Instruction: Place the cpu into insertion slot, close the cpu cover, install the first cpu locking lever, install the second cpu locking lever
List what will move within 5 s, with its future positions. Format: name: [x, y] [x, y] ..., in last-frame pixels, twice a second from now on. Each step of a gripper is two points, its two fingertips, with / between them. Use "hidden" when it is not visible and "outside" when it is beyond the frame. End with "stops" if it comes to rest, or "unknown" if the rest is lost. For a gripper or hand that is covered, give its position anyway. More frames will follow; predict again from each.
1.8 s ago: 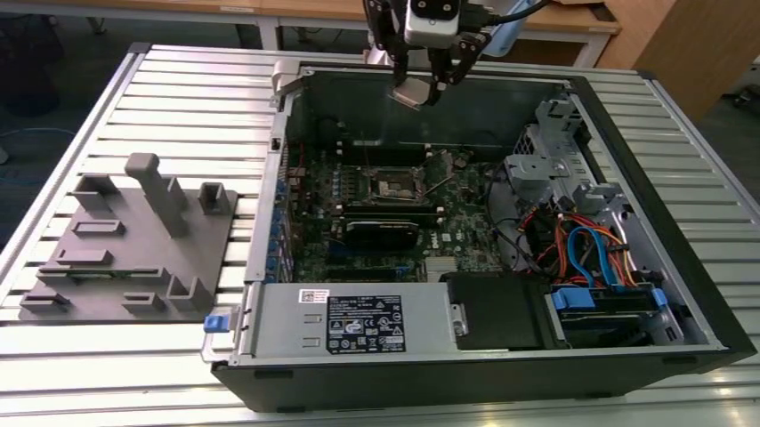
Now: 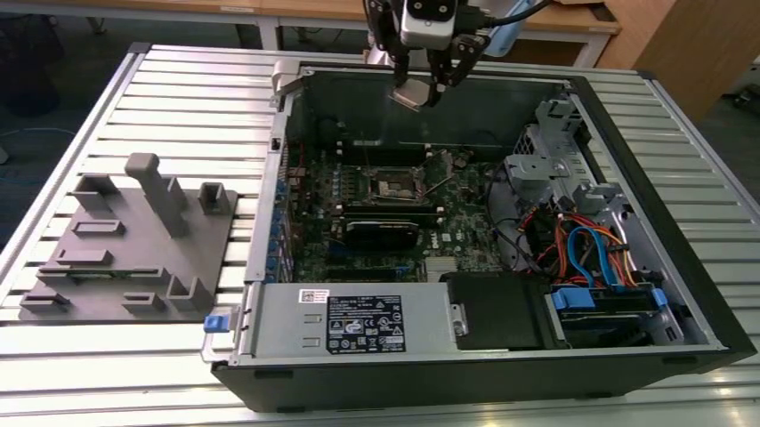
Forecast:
gripper: [429, 114]/[400, 99] [429, 116]/[402, 99] [428, 117]/[402, 100] [428, 118]/[403, 101] [428, 120]/[403, 102] [428, 121]/[403, 103] [427, 123]/[404, 104] [427, 126]/[406, 106] [426, 128]/[408, 107] stops

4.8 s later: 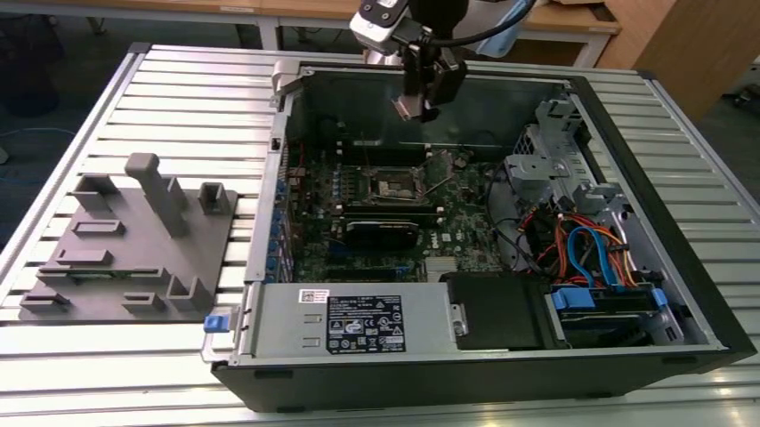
silver CPU chip: [412, 106] [412, 107] [412, 108] [411, 110] [410, 113] [410, 118] [410, 121] [409, 123] [409, 125] stops
gripper: [425, 130]/[411, 108] [424, 132]/[413, 109] [424, 132]/[413, 110] [422, 134]/[412, 111] [421, 138]/[412, 116] [419, 144]/[412, 121] [419, 147]/[412, 124] [418, 148]/[412, 125] [418, 148]/[412, 126] [417, 151]/[412, 129] [416, 156]/[411, 133]

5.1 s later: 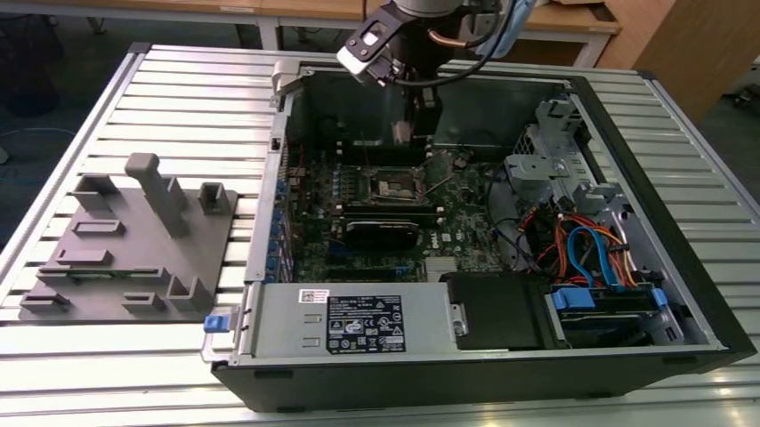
silver CPU chip: [407, 132] [407, 136] [405, 139] [404, 143] [404, 146] [403, 150] [402, 154] [401, 157] stops
gripper: [416, 157]/[411, 134] [415, 160]/[410, 137] [413, 163]/[408, 140] [412, 165]/[408, 143] [412, 170]/[407, 147] [411, 174]/[406, 152] [410, 179]/[406, 156] [409, 182]/[405, 160] stops

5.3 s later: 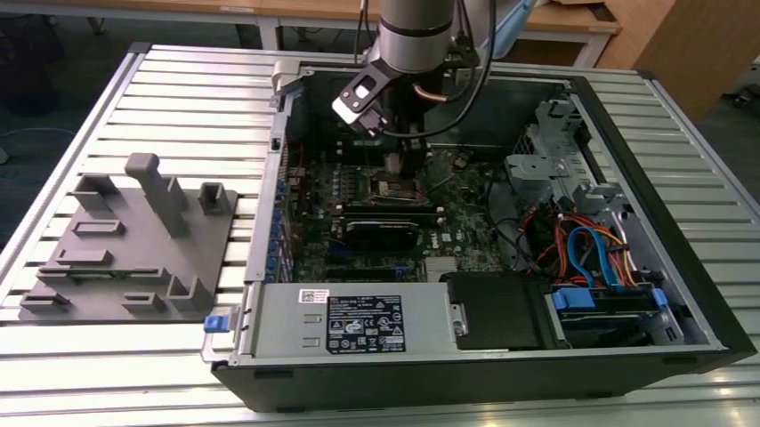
silver CPU chip: [400, 163] [399, 165] [399, 169] [397, 172] [397, 174] [396, 177] [395, 179] stops
gripper: [407, 187]/[403, 165] [406, 190]/[402, 167] [406, 192]/[401, 170] [404, 195]/[400, 173] [403, 197]/[399, 175] [403, 199]/[399, 177] [402, 201]/[398, 179] stops

